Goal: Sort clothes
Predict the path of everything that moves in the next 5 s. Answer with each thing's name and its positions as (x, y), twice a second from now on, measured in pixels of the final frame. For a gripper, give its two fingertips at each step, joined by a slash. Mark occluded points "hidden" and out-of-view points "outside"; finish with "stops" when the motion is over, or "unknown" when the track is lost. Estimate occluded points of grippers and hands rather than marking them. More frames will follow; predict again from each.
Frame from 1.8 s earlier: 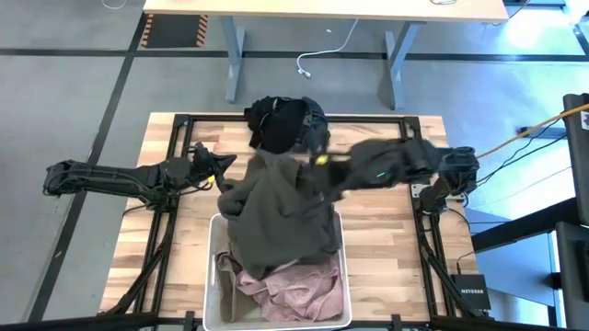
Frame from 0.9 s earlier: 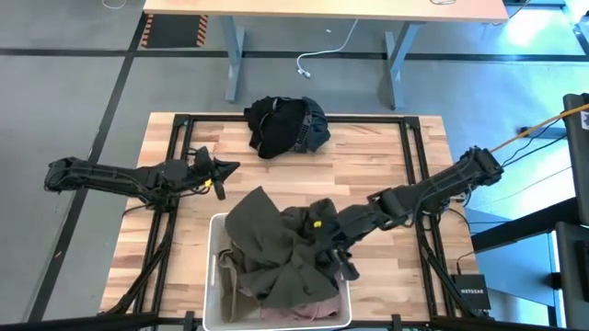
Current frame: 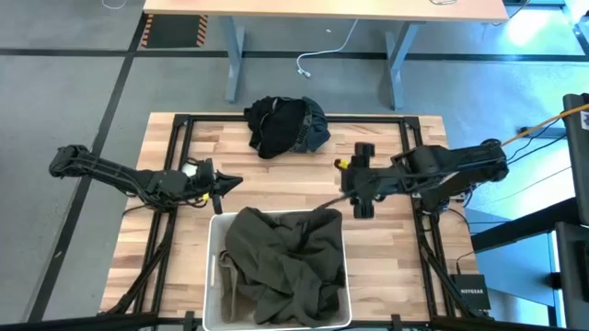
olive green garment: (285, 264) (285, 264) (285, 264) (288, 262) (288, 262) (288, 262) (273, 263) (249, 264) (241, 266) stops
white laundry basket: (277, 271) (277, 271) (277, 271) (278, 268) (278, 267) (278, 267) (264, 268) (241, 271) (235, 271) stops
robot's left gripper: (244, 181)/(244, 181) (244, 159)/(244, 159) (256, 123)/(256, 123) (261, 118)/(267, 125) (247, 115)/(253, 122) (246, 118)/(252, 125) (259, 128)/(262, 136) (264, 143)/(266, 151) (261, 143)/(264, 151) (261, 145)/(264, 153) (267, 149)/(271, 158)
robot's right gripper: (340, 189)/(341, 170) (339, 157)/(344, 143) (334, 157)/(339, 145) (332, 164)/(336, 152) (334, 167)/(338, 155) (347, 198)/(349, 186) (340, 246)/(339, 233) (298, 227)/(299, 213) (318, 156)/(323, 142) (319, 139)/(326, 129) (319, 137)/(319, 137)

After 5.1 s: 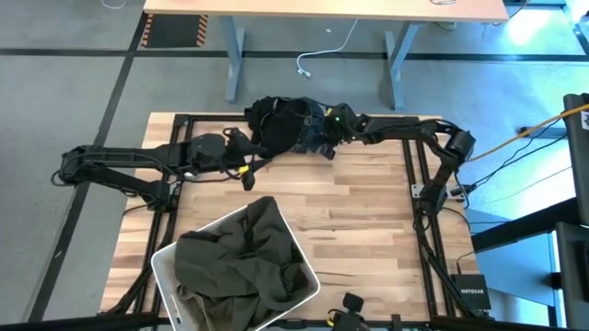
navy blue garment: (311, 127) (324, 125) (332, 148) (311, 198) (277, 247) (276, 249) (276, 247) (272, 250) (270, 252) (269, 253) (264, 257)
black underwear with grey waistband: (284, 128) (287, 133) (292, 141) stops
robot's left gripper: (267, 150)/(270, 159) (259, 144)/(263, 153) (264, 139)/(269, 149) (245, 114)/(250, 123) (239, 111)/(244, 120) (257, 156)/(256, 168) (279, 199)/(277, 212) (259, 240)/(256, 250) (253, 238)/(251, 249) (262, 230)/(259, 243) (255, 260)/(252, 271)
robot's right gripper: (321, 136)/(321, 136) (341, 105)/(341, 105) (345, 118)/(345, 118) (324, 180)/(324, 180) (272, 227)/(270, 222) (285, 228)/(279, 211) (322, 191)/(320, 174) (338, 180)/(339, 164) stops

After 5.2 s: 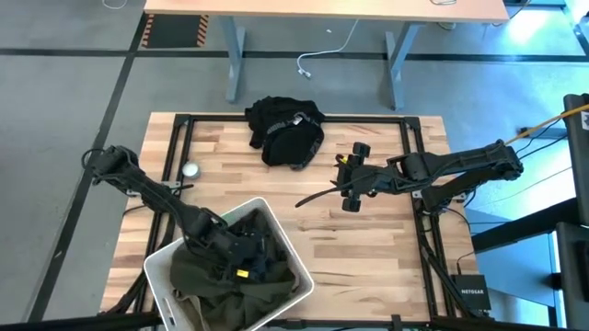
black underwear with grey waistband: (292, 141) (292, 141) (292, 141) (292, 141) (292, 141) (292, 144) (314, 172) (336, 194) (340, 198) (329, 201) (329, 202)
robot's left gripper: (244, 262)/(243, 272) (253, 241)/(250, 252) (262, 180)/(263, 192) (268, 167)/(270, 179) stops
robot's right gripper: (331, 181)/(334, 166) (323, 173)/(327, 161) (307, 164)/(312, 154) (311, 163)/(316, 153) (306, 161)/(310, 151) (305, 165)/(310, 155) (338, 194)/(340, 183) (363, 205)/(366, 193) (350, 189)/(354, 178) (331, 195)/(334, 186) (332, 192)/(333, 191)

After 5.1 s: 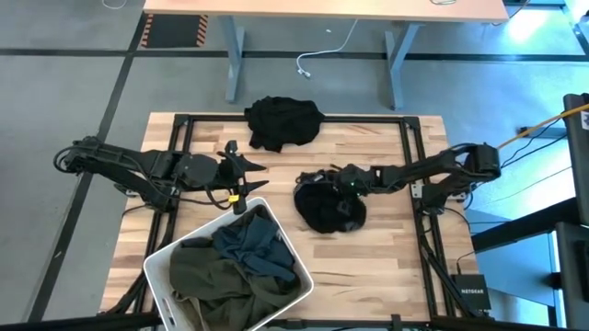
black underwear with grey waistband: (329, 202) (318, 198) (291, 182) (278, 213) (265, 250) (268, 240) stops
robot's left gripper: (266, 169)/(268, 181) (266, 169)/(268, 181) (254, 148)/(257, 160) (215, 116)/(218, 128) (223, 134)/(226, 146) (245, 145)/(249, 156) (267, 133)/(272, 141) (273, 124)/(279, 132) (281, 136)/(285, 145) (283, 144)/(286, 154) (282, 145)/(285, 155)
robot's right gripper: (333, 193)/(333, 192) (317, 179)/(317, 179) (292, 167)/(292, 167) (263, 210)/(262, 209) (267, 226)/(263, 214) (311, 194)/(309, 176) (332, 176)/(335, 161) (328, 167)/(333, 155) (318, 132)/(325, 122) (310, 115)/(314, 106) (309, 117)/(314, 107)

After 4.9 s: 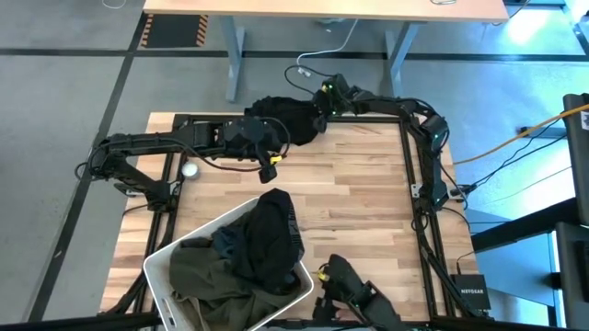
olive green garment: (233, 276) (233, 276) (233, 276) (233, 276) (233, 276) (233, 276) (233, 276) (233, 276) (233, 276) (234, 275) (249, 264)
white laundry basket: (228, 272) (228, 272) (228, 272) (228, 272) (228, 272) (228, 272) (228, 272) (228, 272) (228, 272) (230, 271) (245, 261)
black underwear with grey waistband: (269, 240) (269, 240) (269, 240) (269, 240) (269, 240) (269, 240) (269, 240) (269, 240) (270, 240) (269, 241) (279, 233)
plain black garment: (283, 122) (283, 122) (282, 122) (291, 118) (299, 113) (283, 148) (260, 226) (253, 251) (251, 257) (250, 259) (264, 246)
robot's left gripper: (282, 145)/(285, 155) (282, 147)/(285, 157) (280, 151)/(284, 160) (278, 155)/(281, 165) (256, 143)/(260, 153) (234, 129)/(240, 138) (215, 114)/(222, 121) (252, 155)/(253, 165) (263, 216)/(262, 229) (239, 240)/(240, 251) (256, 218)/(258, 228)
robot's right gripper: (309, 120)/(313, 111) (308, 122)/(314, 111) (310, 121)/(311, 118) (315, 103)/(316, 101) (315, 96)/(315, 93) (314, 113)/(314, 110) (275, 196)/(274, 191) (258, 250)/(253, 234) (310, 232)/(305, 210) (315, 227)/(313, 206) (323, 218)/(322, 199)

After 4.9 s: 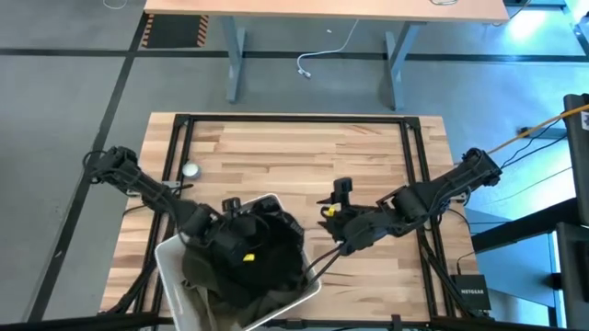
olive green garment: (241, 272) (279, 230) (290, 208) (298, 192) (282, 182) (276, 171) (271, 160) (267, 149) (266, 134) stops
white laundry basket: (237, 268) (279, 230) (291, 208) (299, 191) (283, 179) (277, 171) (270, 162) (264, 152) (261, 137) stops
black underwear with grey waistband: (271, 242) (309, 198) (318, 179) (325, 165) (315, 158) (309, 152) (303, 145) (298, 137) (294, 126) stops
plain black garment: (257, 255) (294, 213) (302, 194) (308, 180) (296, 170) (291, 162) (285, 153) (280, 143) (277, 128) stops
robot's left gripper: (251, 225)/(253, 236) (287, 183)/(290, 192) (291, 148)/(295, 157) (257, 172)/(259, 182) (241, 141)/(246, 149) (240, 111)/(247, 119) (241, 191)/(240, 199) (235, 189)/(237, 199) (235, 169)/(239, 178) (235, 203)/(234, 207) (239, 207)/(239, 207)
robot's right gripper: (318, 222)/(317, 203) (341, 202)/(343, 181) (344, 198)/(348, 177) (345, 193)/(349, 173) (341, 197)/(345, 178) (341, 196)/(345, 177) (321, 239)/(319, 221) (315, 204)/(319, 187) (319, 200)/(322, 183) (351, 193)/(351, 186) (361, 195)/(361, 194)

